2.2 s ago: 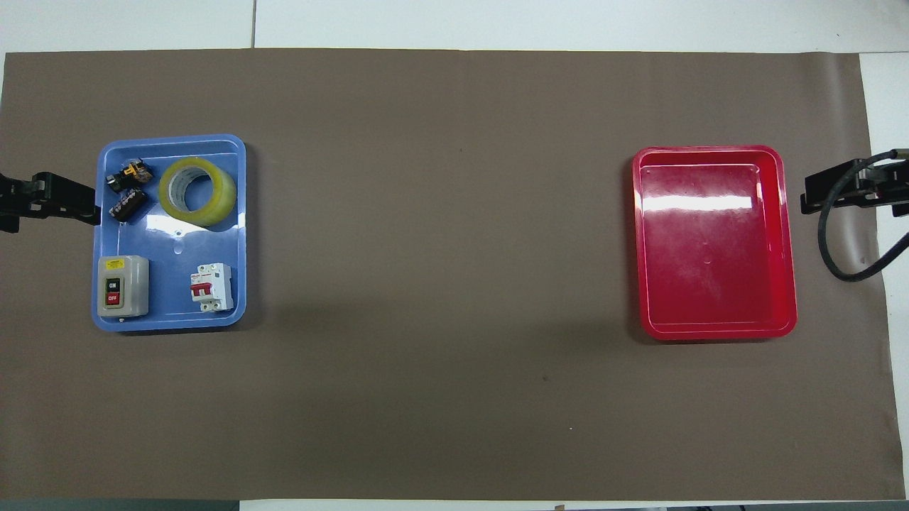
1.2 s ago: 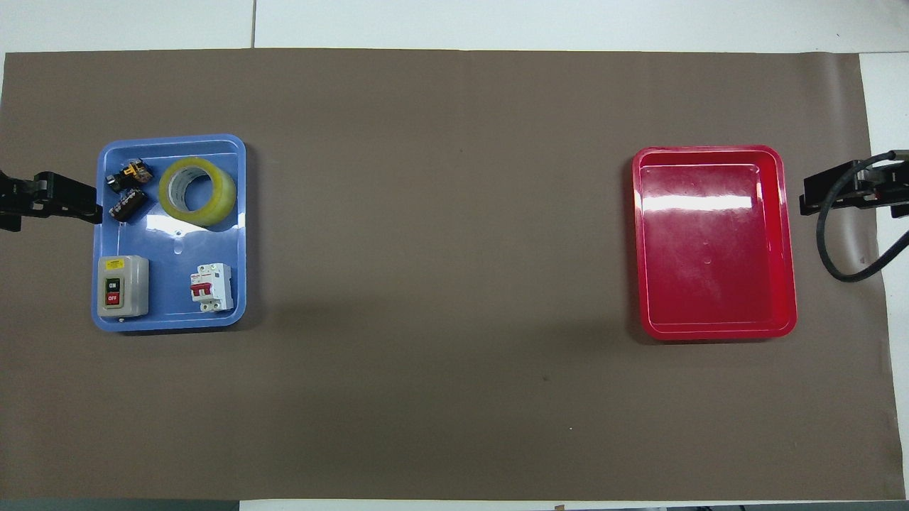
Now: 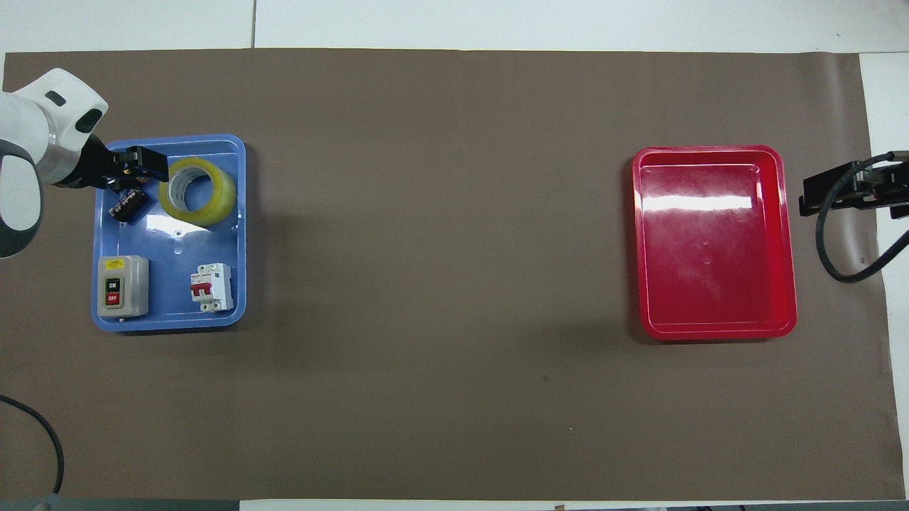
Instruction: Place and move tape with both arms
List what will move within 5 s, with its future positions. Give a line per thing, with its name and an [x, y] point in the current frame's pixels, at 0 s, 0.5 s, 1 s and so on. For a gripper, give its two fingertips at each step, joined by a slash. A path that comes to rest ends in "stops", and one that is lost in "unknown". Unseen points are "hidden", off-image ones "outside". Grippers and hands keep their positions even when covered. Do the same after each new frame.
yellow tape roll: [197, 192] [197, 192] [198, 191] [199, 189] [196, 185] [320, 198] [414, 242] [437, 255] stops
robot's left gripper: [159, 172]/[102, 179] [181, 172]/[130, 180] [196, 189]/[151, 196] [177, 191]/[166, 193] [175, 188]/[163, 191] [299, 203]/[288, 206] [399, 246]/[388, 250] [419, 258]/[408, 261] [424, 245]/[391, 255] [341, 205]/[286, 219] [231, 193]/[169, 205]
robot's right gripper: [894, 210]/[807, 207] [894, 210]/[807, 208] [894, 210]/[807, 208] [894, 210]/[807, 208] [894, 210]/[807, 208] [894, 210]/[807, 208] [894, 210]/[807, 208] [894, 210]/[807, 208] [894, 210]/[807, 208] [894, 210]/[807, 207] [784, 182]/[705, 189]

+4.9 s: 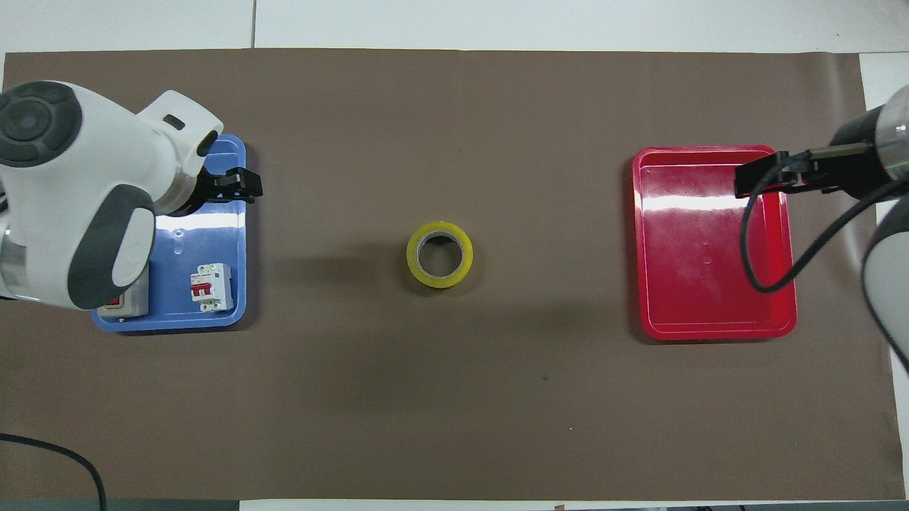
yellow tape roll: [440, 255] [440, 255] [440, 255] [440, 255] [440, 255] [441, 255] [447, 253] [487, 231] [618, 197] [718, 218] [735, 238]
robot's left gripper: [249, 193]/[188, 206] [178, 193]/[111, 206] [131, 200]/[62, 210] [102, 204]/[30, 214] [85, 211]/[9, 219] [73, 216]/outside [71, 225]/outside stops
robot's right gripper: [819, 185]/[737, 190] [606, 193]/[541, 196] [514, 221]/[459, 223] [499, 240]/[448, 244] [495, 253]/[447, 261] [490, 252]/[449, 259] [478, 254]/[466, 256] [507, 233]/[495, 234] [655, 206]/[640, 205] [758, 224]/[744, 225] [764, 244]/[751, 245]

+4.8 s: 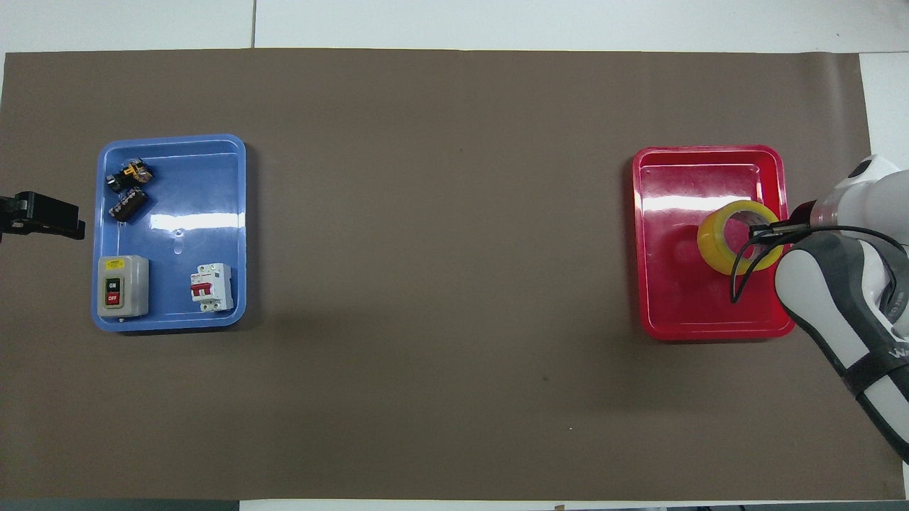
yellow tape roll: [740, 237] [724, 242] [714, 243] stops
robot's right gripper: [769, 244]/[756, 245] [754, 247]/[741, 248] [742, 249]/[730, 250] [758, 242]/[723, 245] [783, 205]/[723, 203] [829, 196]/[756, 187] [907, 217]/[818, 206] [904, 215]/[816, 212] stops

